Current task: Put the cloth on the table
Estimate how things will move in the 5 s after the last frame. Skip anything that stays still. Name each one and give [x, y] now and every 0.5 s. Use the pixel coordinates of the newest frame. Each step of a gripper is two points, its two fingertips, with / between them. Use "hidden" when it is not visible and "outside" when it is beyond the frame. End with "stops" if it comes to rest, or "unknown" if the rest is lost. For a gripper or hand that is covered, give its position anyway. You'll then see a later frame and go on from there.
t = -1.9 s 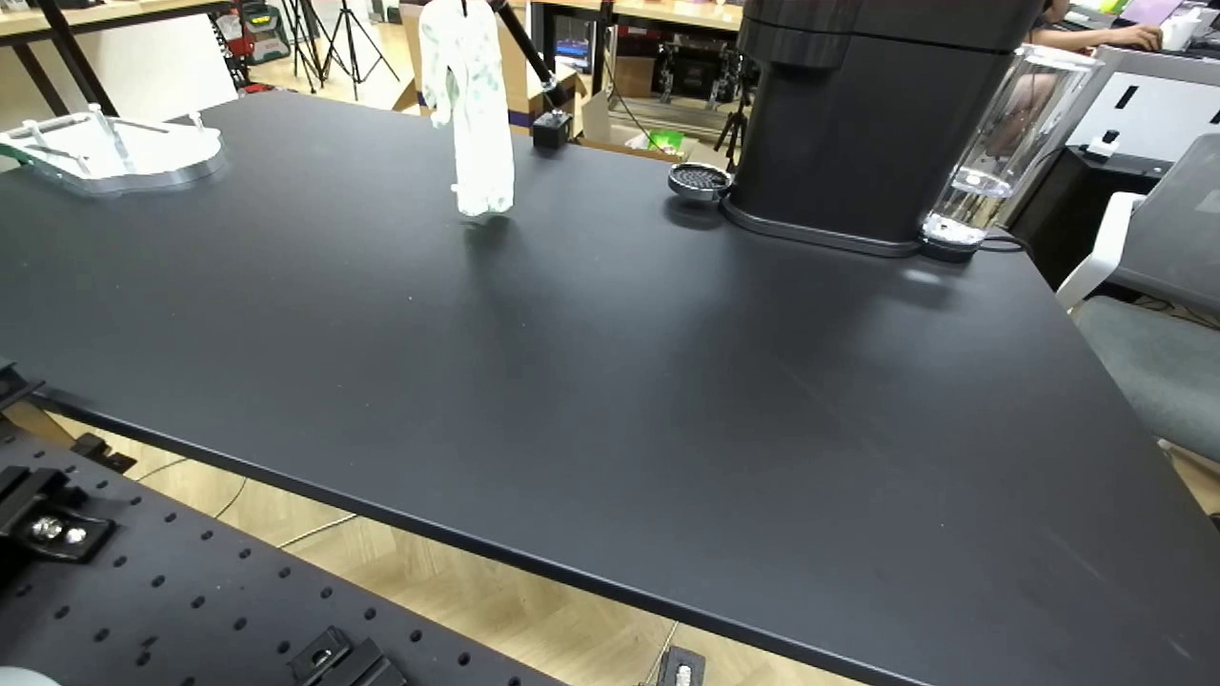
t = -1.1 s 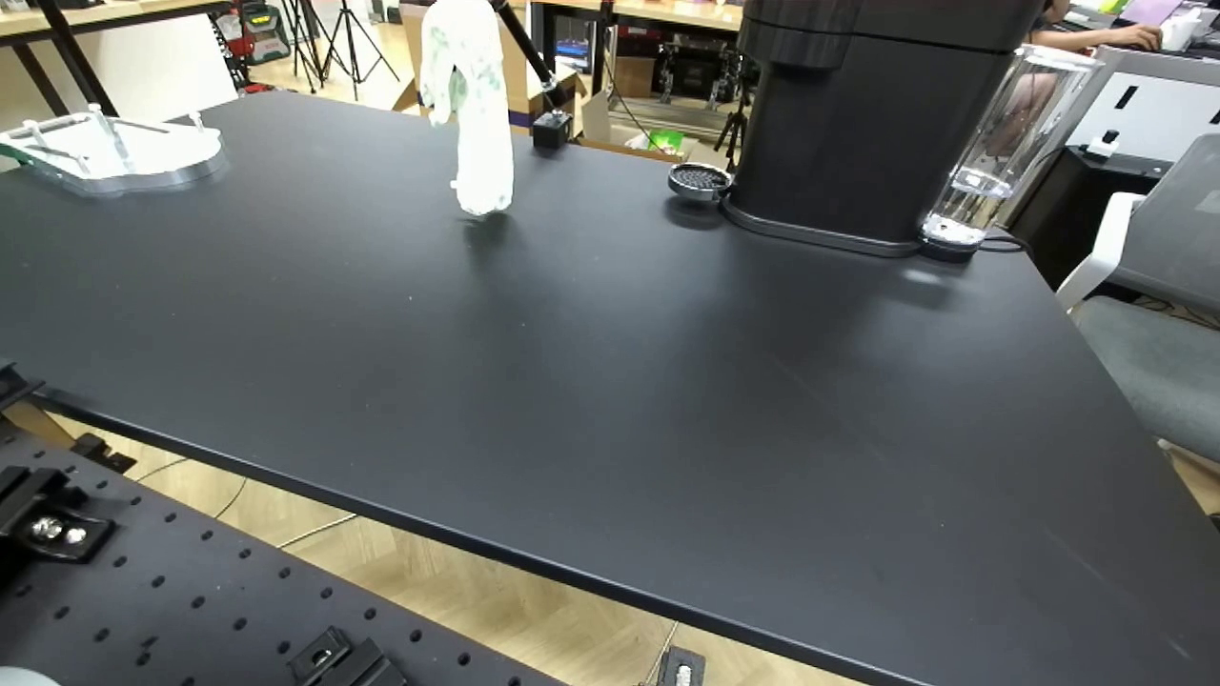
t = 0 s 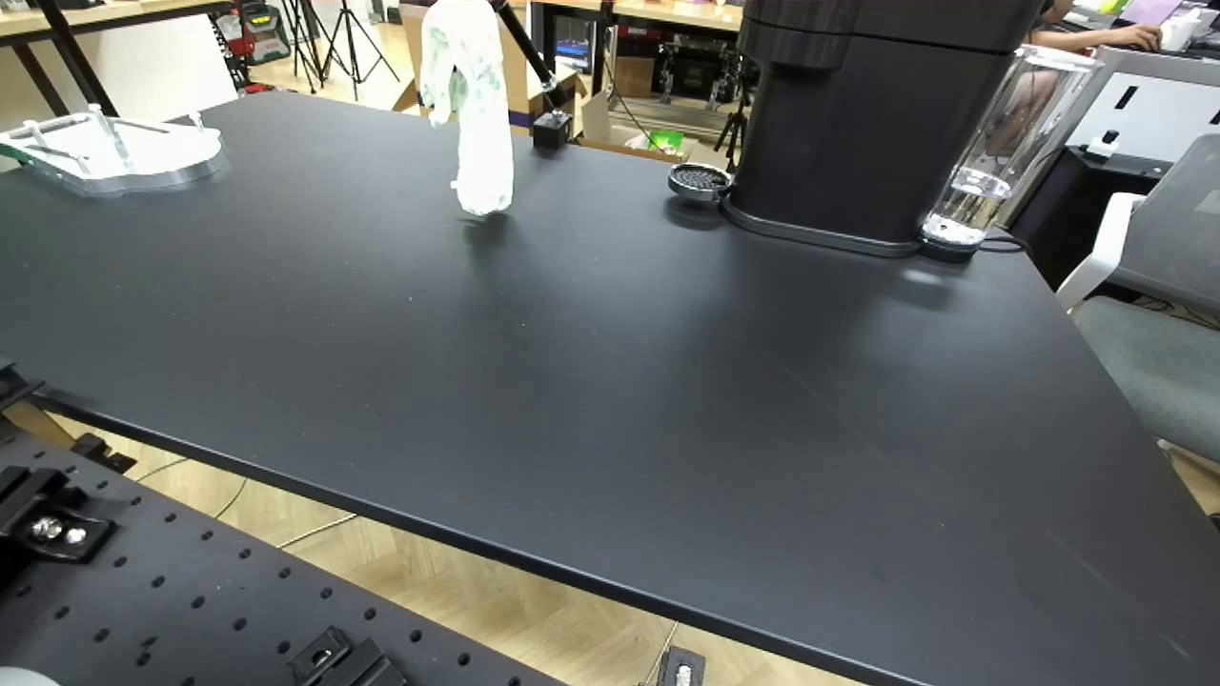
white cloth with green pattern: [475, 97] [475, 97] [476, 97] [476, 95] [470, 72] [464, 44] [444, 40] [394, 106] [403, 151] [448, 246] [447, 261]
black robot gripper: outside outside outside [463, 8]/[471, 8] outside outside outside outside [394, 41]/[403, 41] [409, 53]/[437, 55] [361, 30]/[450, 37]

